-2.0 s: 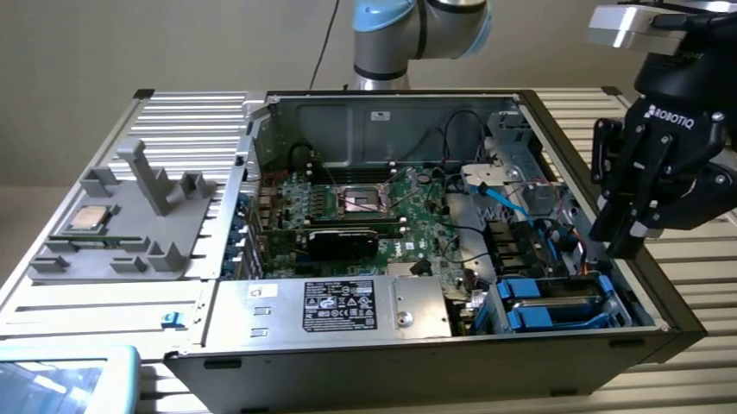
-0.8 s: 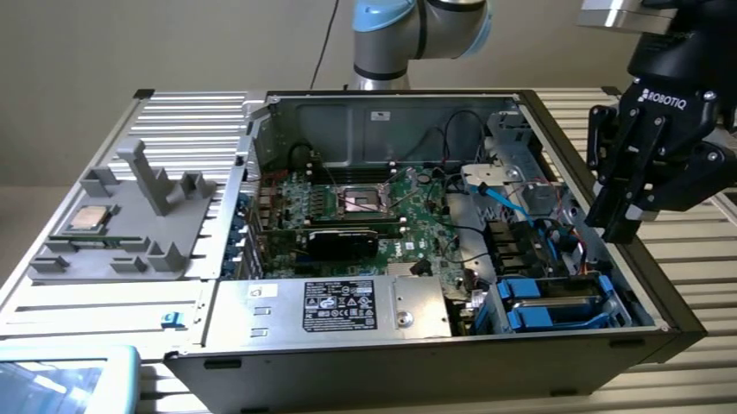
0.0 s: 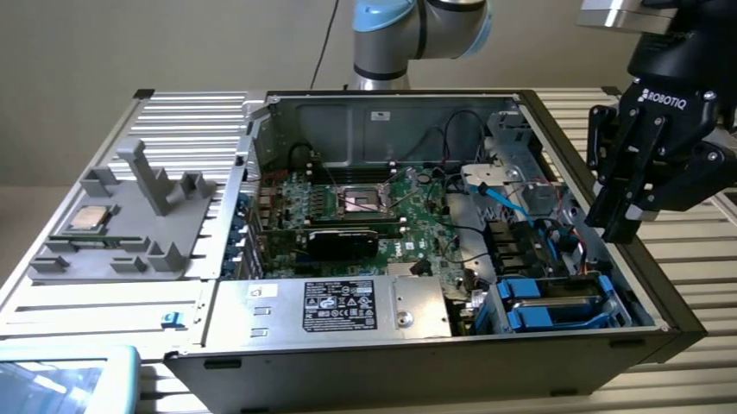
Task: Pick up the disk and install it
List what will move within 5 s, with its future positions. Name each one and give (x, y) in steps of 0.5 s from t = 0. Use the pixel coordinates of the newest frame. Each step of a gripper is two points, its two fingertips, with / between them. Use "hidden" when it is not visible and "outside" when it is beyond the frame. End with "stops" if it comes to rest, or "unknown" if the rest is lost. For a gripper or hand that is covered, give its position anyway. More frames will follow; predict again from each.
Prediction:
gripper: (601, 225)/(617, 238) (600, 225)/(617, 238) (590, 224)/(606, 237) (581, 224)/(596, 237) (576, 223)/(589, 236) (571, 221)/(583, 234) (569, 222)/(581, 235) (565, 222)/(577, 235) (562, 223)/(573, 237) (561, 226)/(572, 240) (559, 228)/(569, 242)

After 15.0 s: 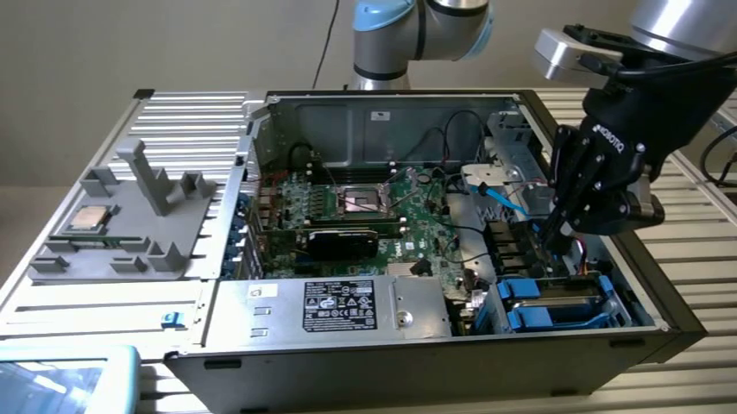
gripper: (551, 240)/(554, 244) (552, 241)/(554, 245) (554, 245)/(556, 249) (554, 248)/(556, 252) (554, 249)/(556, 253) (554, 249)/(556, 253) (554, 249)/(556, 253) (555, 253)/(557, 257) (553, 258)/(555, 263) stops

